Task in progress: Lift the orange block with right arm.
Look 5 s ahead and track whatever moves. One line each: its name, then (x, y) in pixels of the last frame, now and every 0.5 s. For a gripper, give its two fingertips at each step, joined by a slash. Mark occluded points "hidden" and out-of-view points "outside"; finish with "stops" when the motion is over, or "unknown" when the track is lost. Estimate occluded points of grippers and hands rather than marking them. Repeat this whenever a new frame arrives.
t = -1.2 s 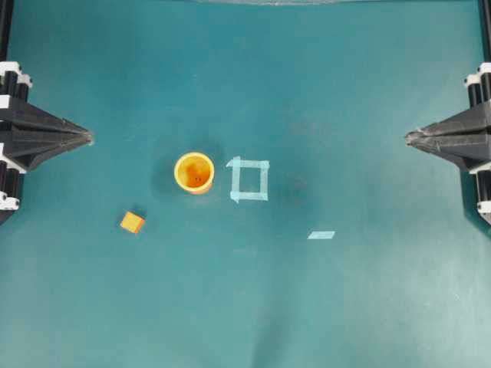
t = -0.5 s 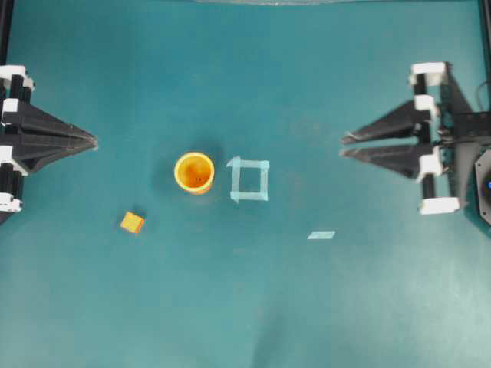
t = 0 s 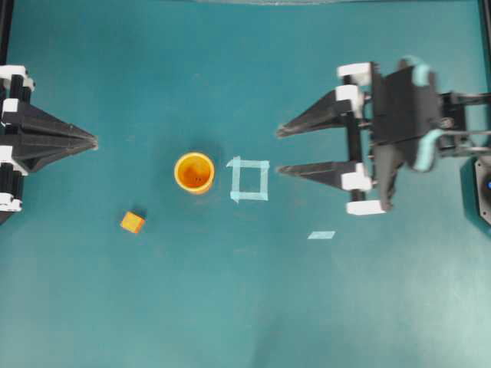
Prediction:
robot's right gripper: (286, 183)/(283, 122) (225, 190)/(216, 131) (190, 213)/(166, 158) (177, 226)/(147, 180) (152, 239)/(122, 195) (146, 249)/(118, 207) (135, 251)/(108, 210) (137, 249)/(112, 208) (138, 245)/(116, 208) (136, 241)/(117, 210) (134, 239)/(116, 209)

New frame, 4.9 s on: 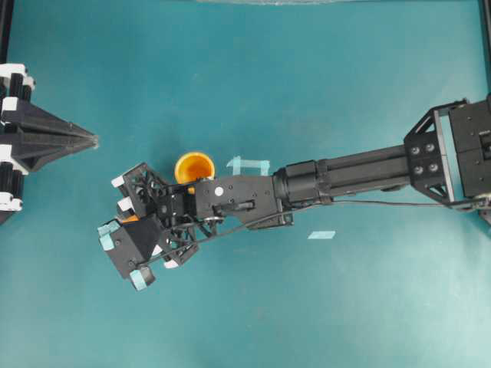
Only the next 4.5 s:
orange block: (133, 222) (125, 219) (117, 215) (108, 209) (105, 207) (101, 208) (101, 208) (101, 208) (102, 208) (105, 209)
robot's right gripper: (134, 241)/(116, 210) (137, 237)/(119, 208) (125, 232)/(106, 201) (114, 226)/(93, 192) (109, 225)/(87, 189) stops

